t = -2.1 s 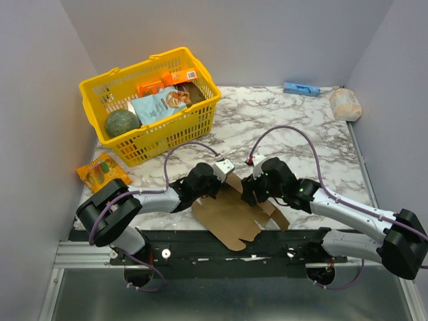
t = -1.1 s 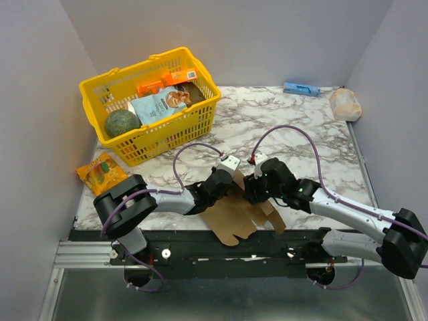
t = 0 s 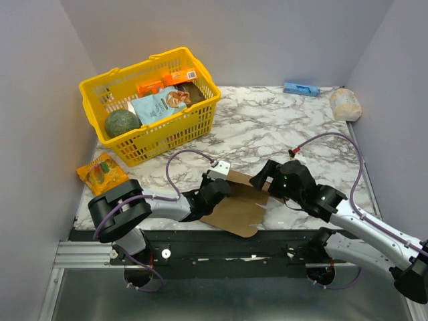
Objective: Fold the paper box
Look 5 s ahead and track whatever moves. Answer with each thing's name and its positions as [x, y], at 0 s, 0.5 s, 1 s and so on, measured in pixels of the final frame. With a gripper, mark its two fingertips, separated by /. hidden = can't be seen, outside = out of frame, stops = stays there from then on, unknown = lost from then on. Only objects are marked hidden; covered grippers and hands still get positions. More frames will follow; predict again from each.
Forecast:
robot's right gripper: [252, 179]/[269, 186] [250, 179]/[265, 188] [261, 173]/[276, 181] [251, 175]/[266, 182] [247, 177]/[258, 185] [244, 173]/[251, 181] [242, 177]/[244, 181] [243, 177]/[243, 177] [247, 172]/[253, 180] [262, 190]/[269, 197] [259, 192]/[268, 197]

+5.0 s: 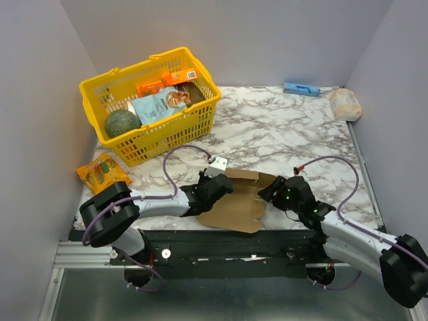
brown paper box: [234, 199] [234, 199] [233, 199] [233, 198] [231, 198] [226, 198] [224, 197] [222, 197] [220, 198] [220, 196] [221, 194]
robot's left gripper: [208, 182]/[210, 182] [208, 182]/[210, 182] [208, 182]/[210, 183] [208, 182]/[210, 183] [207, 181]/[209, 182] [200, 179]/[201, 179] stops
robot's right gripper: [259, 192]/[269, 198] [255, 191]/[260, 193] [249, 190]/[254, 191] [240, 190]/[245, 191] [237, 194]/[247, 194] [257, 169]/[269, 170] [269, 171]/[280, 176] [259, 183]/[269, 185] [246, 188]/[255, 187] [240, 185]/[249, 183] [237, 181]/[246, 178]

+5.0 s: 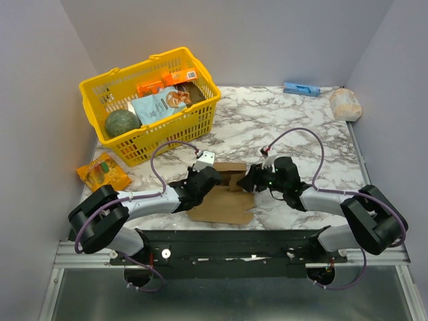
brown paper box: [221, 194] [223, 190] [224, 188] [226, 186] [229, 185] [232, 184] [231, 185] [227, 188] [223, 192] stops
robot's left gripper: [197, 178]/[199, 179] [197, 178]/[199, 178] [197, 178]/[199, 178] [198, 177]/[199, 178] [202, 177]/[203, 177] [205, 176]/[206, 176] [206, 174]/[207, 174] [204, 173]/[205, 173] [202, 170]/[208, 172] [197, 167]/[215, 175] [201, 154]/[218, 158]
robot's right gripper: [238, 182]/[246, 179] [237, 176]/[244, 173] [236, 172]/[243, 170] [239, 168]/[243, 167] [245, 165]/[250, 166] [249, 164]/[252, 165] [252, 165]/[255, 166] [249, 168]/[265, 170] [248, 171]/[262, 169] [249, 173]/[261, 175] [254, 182]/[263, 187]

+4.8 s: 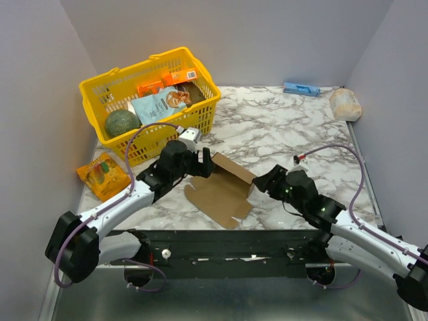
brown paper box: [221, 190] [221, 190] [221, 190] [221, 190] [221, 190] [221, 189] [222, 190] [223, 191] [223, 191] [225, 185] [232, 171]
robot's left gripper: [196, 158]/[214, 164] [204, 153]/[218, 156] [206, 154]/[219, 157] [208, 155]/[218, 158] [209, 156]/[217, 158] [209, 157]/[216, 159] [209, 157]/[218, 160] [196, 139]/[214, 143] [167, 135]/[189, 136] [161, 134]/[183, 137] [160, 134]/[183, 137]
robot's right gripper: [254, 179]/[264, 184] [253, 183]/[262, 189] [252, 182]/[261, 188] [252, 180]/[260, 186] [251, 180]/[259, 186] [251, 181]/[258, 186] [250, 180]/[261, 186] [237, 163]/[255, 157] [227, 176]/[242, 162] [232, 173]/[244, 165] [242, 176]/[256, 176]

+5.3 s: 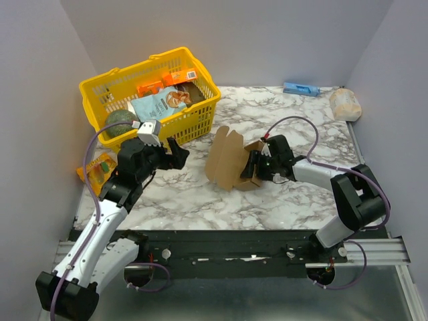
brown paper box: [234, 161] [234, 161] [234, 161] [235, 163] [230, 180] [229, 180] [228, 181] [229, 181] [228, 180] stops
robot's left gripper: [168, 149]/[188, 151] [189, 154]/[205, 154] [211, 157]/[215, 158] [218, 147]/[218, 147] [217, 161]/[217, 161] [214, 161]/[214, 161] [214, 162]/[214, 162] [215, 160]/[215, 160] stops
robot's right gripper: [241, 176]/[253, 178] [239, 175]/[250, 178] [237, 176]/[250, 179] [251, 165]/[267, 165] [256, 163]/[273, 156] [248, 168]/[261, 156] [251, 166]/[255, 161] [249, 165]/[251, 163] stops

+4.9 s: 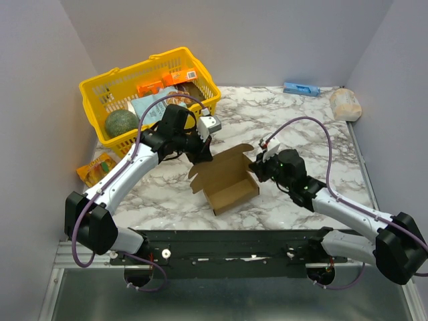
brown paper box: [225, 179] [228, 175] [230, 170] [229, 164] [228, 165] [227, 165] [227, 164] [229, 160] [234, 159] [236, 161] [237, 166]
robot's left gripper: [213, 158]/[213, 158] [192, 138]/[208, 152] [175, 153]/[195, 158] [182, 153]/[200, 158] [186, 145]/[202, 150] [194, 145]/[204, 149] [201, 147]/[203, 148] [208, 150]/[208, 150] [213, 150]/[213, 150] [213, 154]/[213, 154] [214, 163]/[214, 163]
robot's right gripper: [249, 165]/[249, 165] [255, 167]/[255, 167] [258, 166]/[258, 166] [258, 165]/[258, 165] [257, 168]/[257, 168] [256, 169]/[256, 169] [255, 169]/[255, 169] [257, 164]/[257, 164] [261, 157]/[261, 157] [259, 159]/[259, 159] [259, 164]/[259, 164]

